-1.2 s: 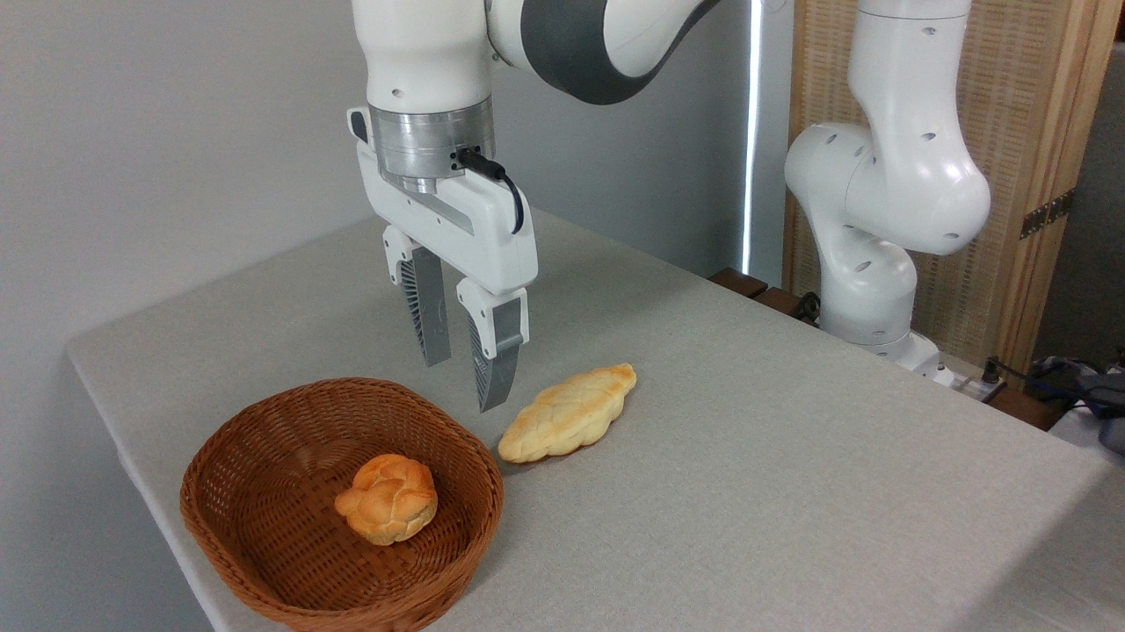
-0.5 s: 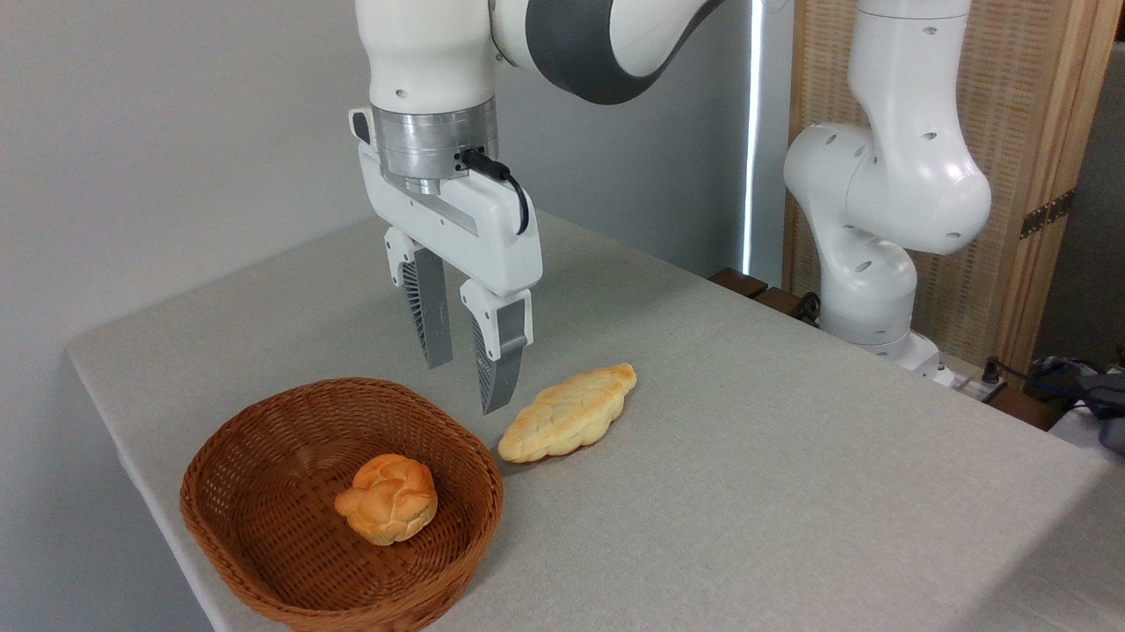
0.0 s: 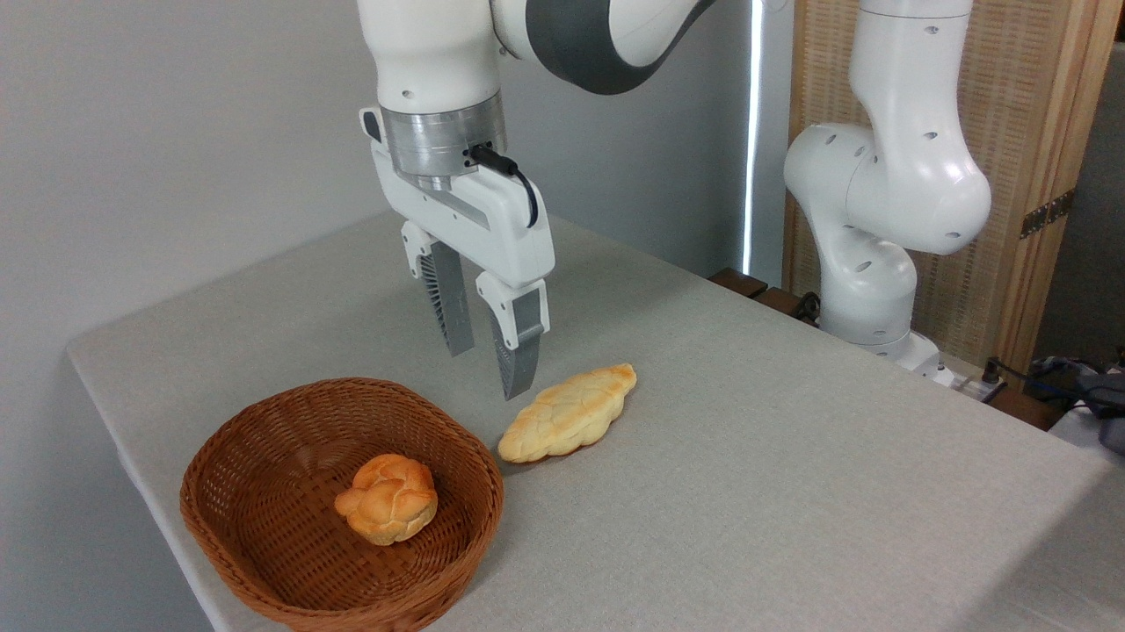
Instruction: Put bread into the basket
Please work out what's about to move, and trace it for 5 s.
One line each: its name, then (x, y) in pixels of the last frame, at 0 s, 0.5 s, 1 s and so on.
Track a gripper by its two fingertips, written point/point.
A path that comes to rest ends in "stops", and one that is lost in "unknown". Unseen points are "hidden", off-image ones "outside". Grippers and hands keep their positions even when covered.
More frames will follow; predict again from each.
robot gripper: (462, 351)/(519, 395) (526, 346)/(580, 386) (536, 369)/(587, 409) (545, 383)/(594, 423) (545, 383)/(594, 423) (547, 386)/(592, 427) (543, 384)/(591, 425) (546, 391)/(594, 430) (549, 396)/(595, 433) (548, 396)/(590, 429) (543, 393)/(578, 421)

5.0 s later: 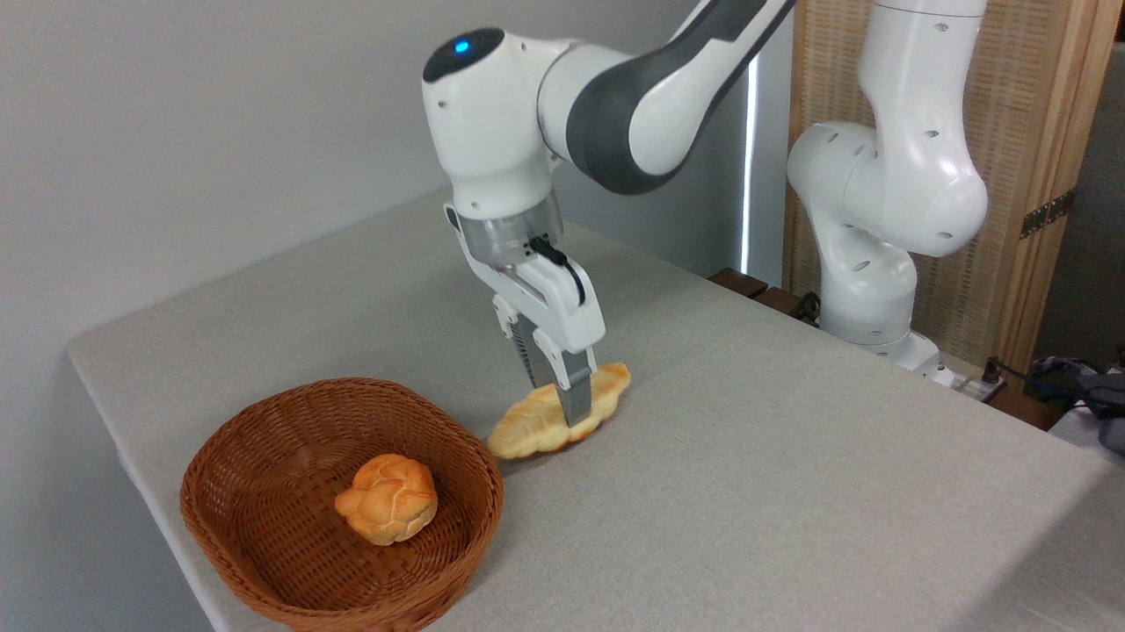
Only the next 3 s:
long pale braided bread: (557, 413) (503, 353) (399, 340) (336, 371) (324, 408) (323, 445) (322, 481)
robot gripper: (543, 393)/(578, 421) (490, 334)/(524, 362) (394, 321)/(423, 352) (334, 351)/(362, 385) (324, 362)/(360, 402) (325, 367)/(370, 414) (325, 372)/(380, 425)

